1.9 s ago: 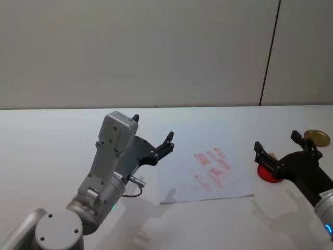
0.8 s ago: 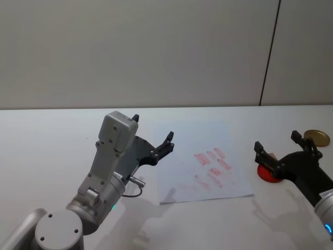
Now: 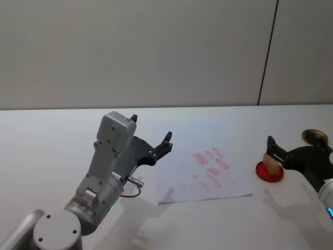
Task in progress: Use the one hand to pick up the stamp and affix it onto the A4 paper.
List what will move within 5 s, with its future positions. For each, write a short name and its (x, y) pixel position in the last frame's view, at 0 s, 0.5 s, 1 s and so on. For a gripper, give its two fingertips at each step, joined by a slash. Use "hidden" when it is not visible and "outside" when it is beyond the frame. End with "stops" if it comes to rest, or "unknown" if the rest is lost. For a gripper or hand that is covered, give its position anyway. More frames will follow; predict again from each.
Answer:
wooden block stamp: (272, 164) (272, 164) (272, 164) (272, 164) (270, 164) (271, 165) (272, 166) (273, 164) (268, 133) (259, 121) (245, 130)
robot's right gripper: (269, 140)/(305, 133) (272, 144)/(306, 140) (262, 149)/(294, 145) (252, 154)/(279, 149) (259, 157)/(271, 154) (264, 159)/(271, 158) (266, 162)/(274, 161) (268, 159)/(275, 158) (263, 126)/(271, 124) (252, 113)/(259, 111) (237, 127)/(243, 125)

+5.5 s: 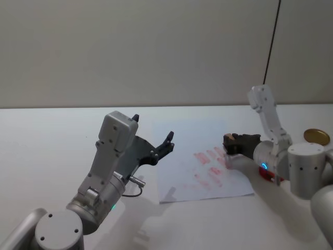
wooden block stamp: (230, 143) (227, 144) (225, 146) (226, 140) (229, 124) (232, 109) (261, 111) (273, 135) (274, 153) (274, 159) (273, 164)
robot's right gripper: (223, 138)/(229, 136) (218, 141)/(224, 139) (219, 144)/(224, 142) (218, 147)/(224, 145) (216, 132)/(222, 130) (225, 104)/(232, 101) (250, 107)/(258, 105) (264, 134)/(271, 132) (266, 150)/(273, 149) (266, 156)/(273, 154) (258, 154)/(279, 150)

